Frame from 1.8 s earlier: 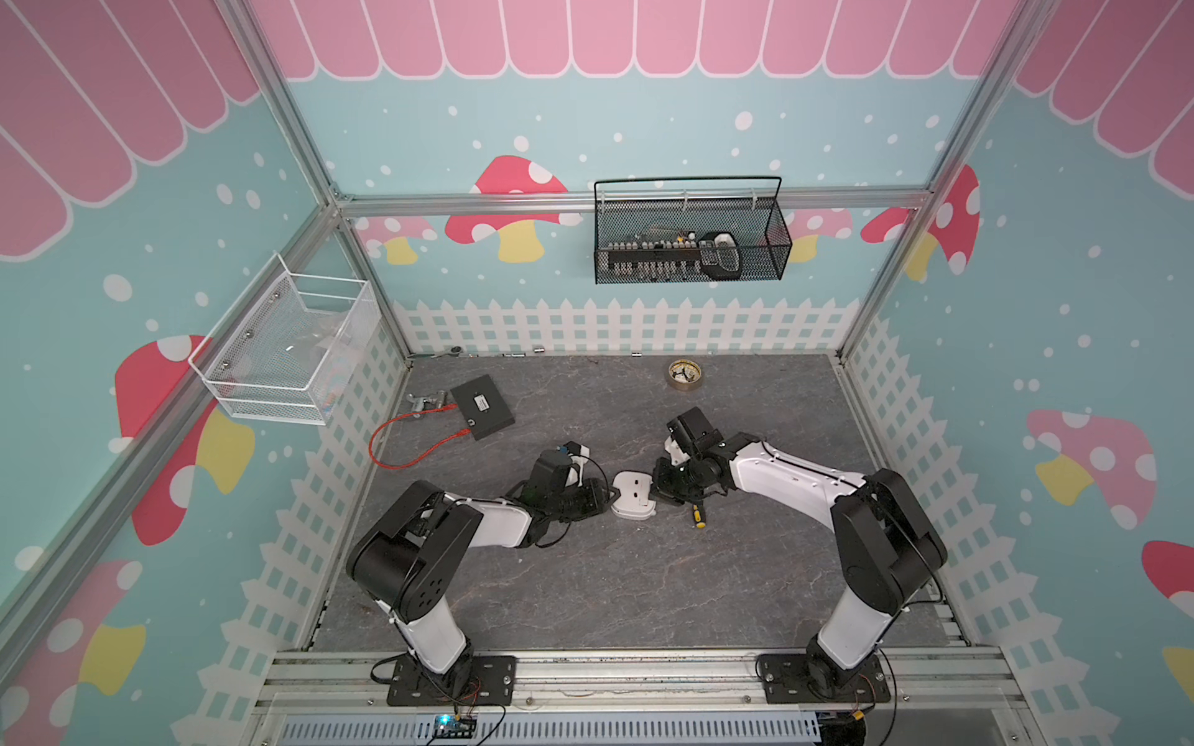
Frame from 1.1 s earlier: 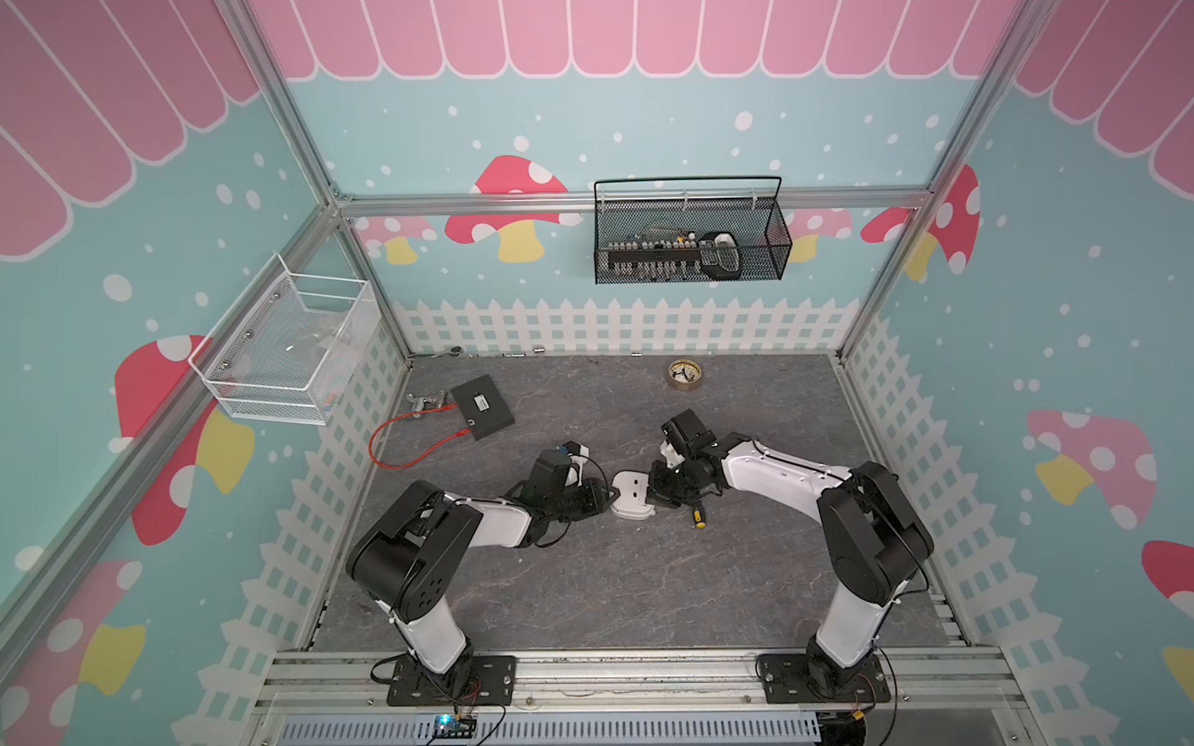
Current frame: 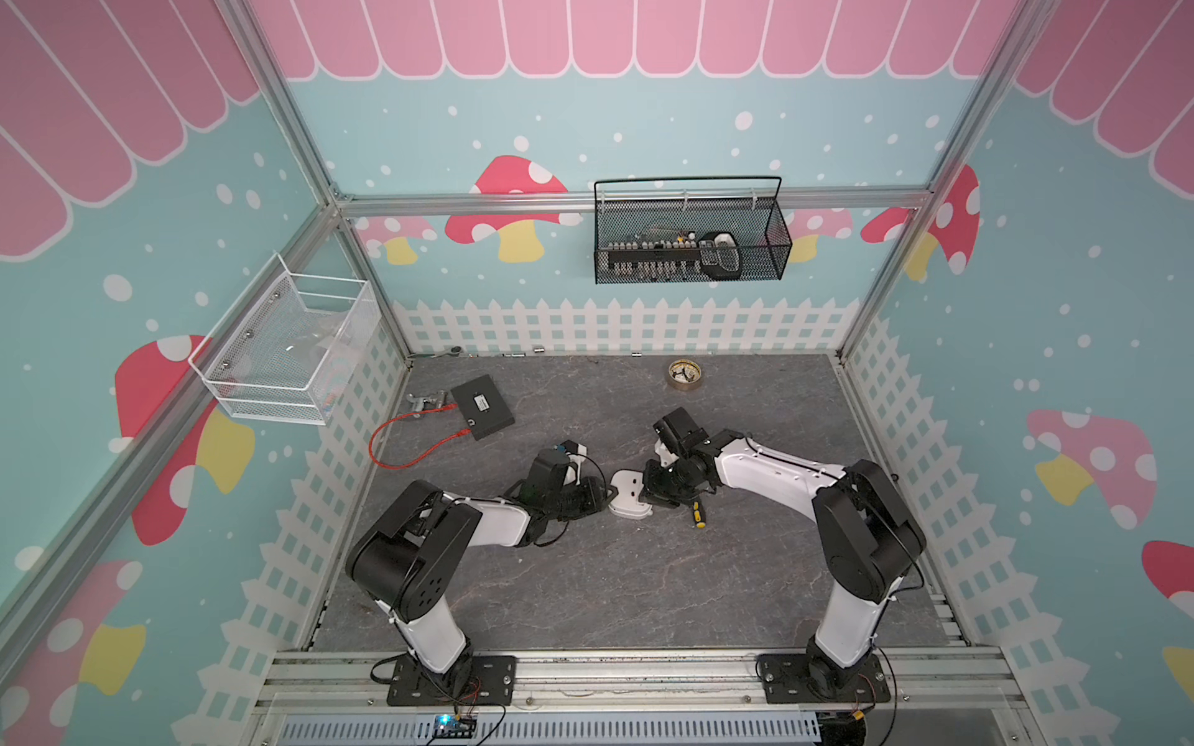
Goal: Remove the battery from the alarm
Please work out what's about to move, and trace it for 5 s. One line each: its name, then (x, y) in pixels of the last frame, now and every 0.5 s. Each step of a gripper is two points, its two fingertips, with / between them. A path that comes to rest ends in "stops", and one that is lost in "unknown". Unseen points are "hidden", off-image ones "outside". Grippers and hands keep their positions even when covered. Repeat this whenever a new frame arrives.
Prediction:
robot's right gripper: (641, 498)/(649, 501) (647, 478)/(648, 478) (646, 484)/(647, 484) (644, 492)/(645, 492) (659, 473)/(660, 473) (665, 503)/(666, 504) (653, 499)/(653, 499) (635, 531)/(636, 532) (636, 505)/(652, 507) (638, 518)/(655, 525) (639, 514)/(656, 523)

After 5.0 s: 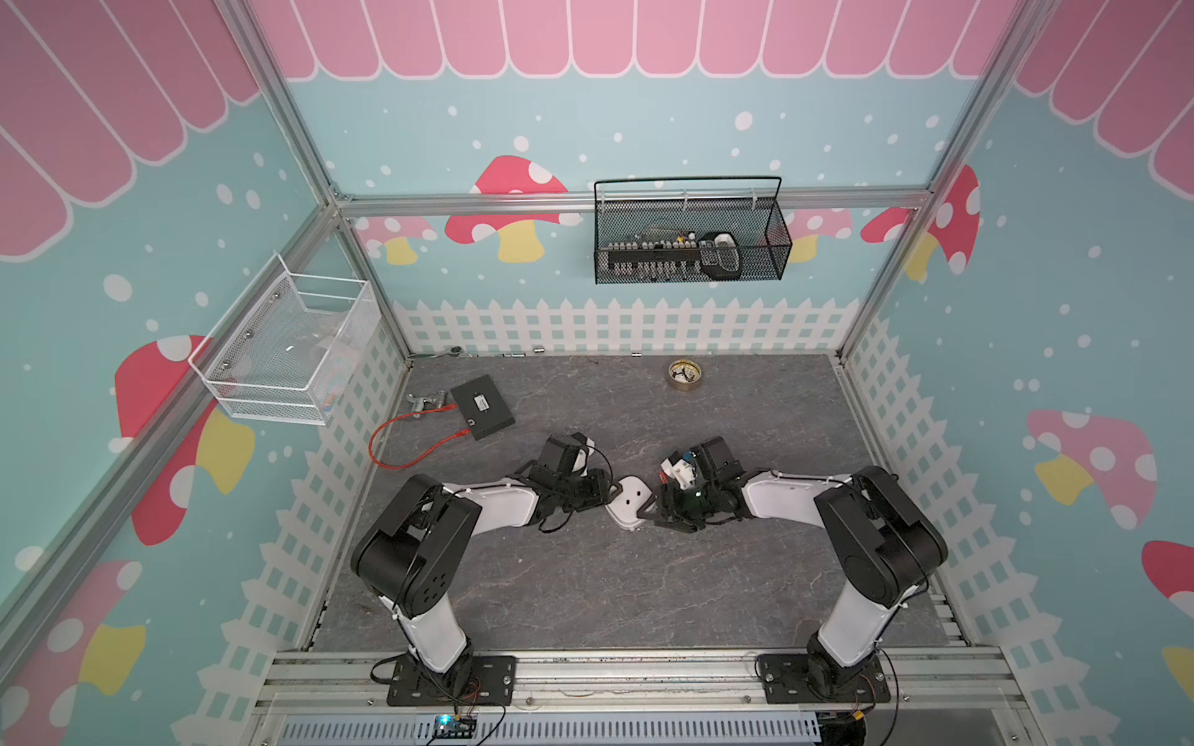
white alarm clock: (631, 502) (640, 494) (642, 492) (641, 492) (640, 493) (638, 495) (637, 497) (639, 492) (640, 489) (643, 482) (647, 477)
robot's left gripper: (606, 494)/(621, 489) (617, 486)/(629, 483) (620, 484)/(631, 482) (621, 484)/(632, 482) (617, 480)/(630, 477) (602, 484)/(622, 480) (610, 485)/(626, 481) (618, 478)/(629, 476) stops
robot's right gripper: (639, 514)/(656, 523) (640, 508)/(656, 516) (639, 507)/(654, 516) (633, 513)/(648, 522) (614, 519)/(629, 528) (642, 466)/(660, 472) (645, 496)/(664, 504) (645, 503)/(664, 513) (642, 498)/(660, 511) (646, 488)/(663, 501) (643, 464)/(659, 475)

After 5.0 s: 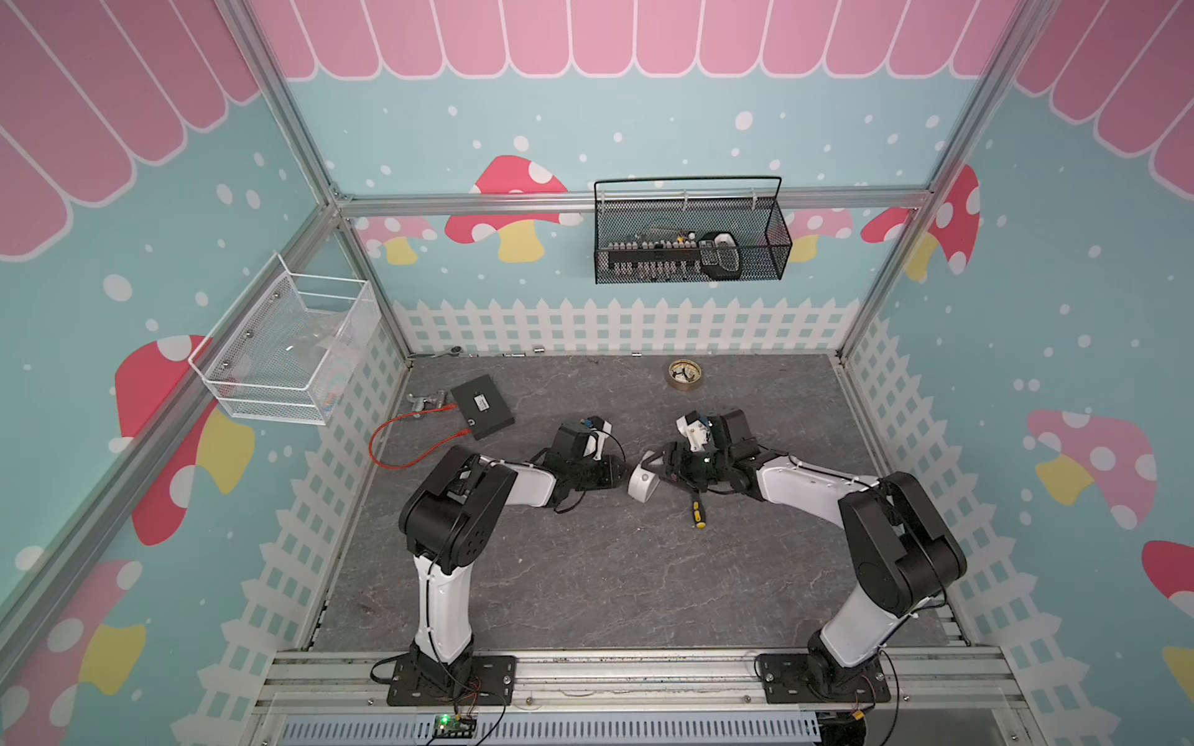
white alarm clock: (647, 477) (662, 487) (670, 487) (669, 488) (668, 492) (660, 492) (630, 502) stops
robot's left gripper: (623, 475)/(631, 474) (625, 477)/(634, 476) (614, 499)/(624, 498) (624, 534)/(637, 531) (646, 510)/(658, 506) (640, 510)/(652, 507) (610, 491)/(622, 486) (603, 491)/(616, 487) (600, 492)/(616, 486) (535, 425)/(562, 417) (451, 472)/(482, 458)
robot's right gripper: (643, 464)/(659, 475) (636, 458)/(654, 467) (665, 434)/(684, 441) (671, 452)/(686, 455) (673, 472)/(685, 475) (660, 471)/(669, 472) (646, 500)/(655, 500) (637, 493)/(648, 494) (633, 481)/(647, 482) (691, 420)/(728, 414) (769, 459)/(822, 458)

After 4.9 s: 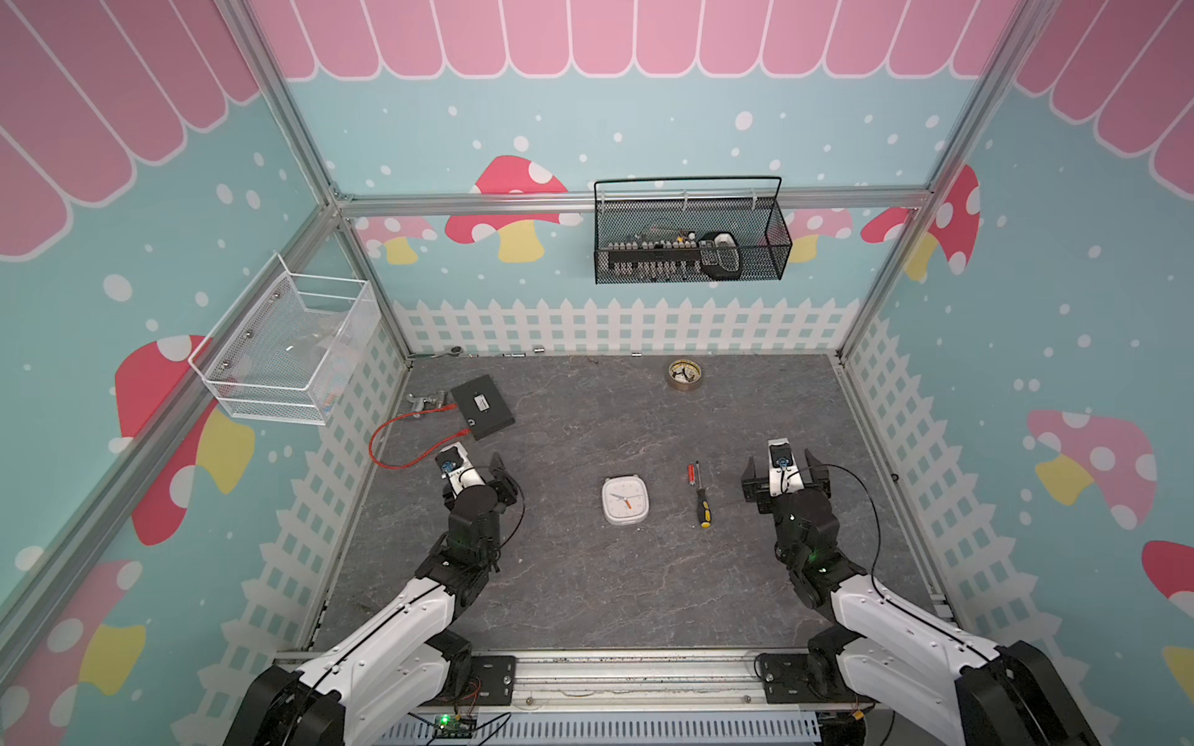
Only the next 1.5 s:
robot's left gripper: (466, 468)/(497, 455) (423, 473)/(452, 458) (461, 450)/(494, 444) (453, 447)/(500, 439)
robot's right gripper: (752, 460)/(805, 453) (774, 469)/(825, 468) (769, 448)/(818, 445) (767, 450)/(816, 446)

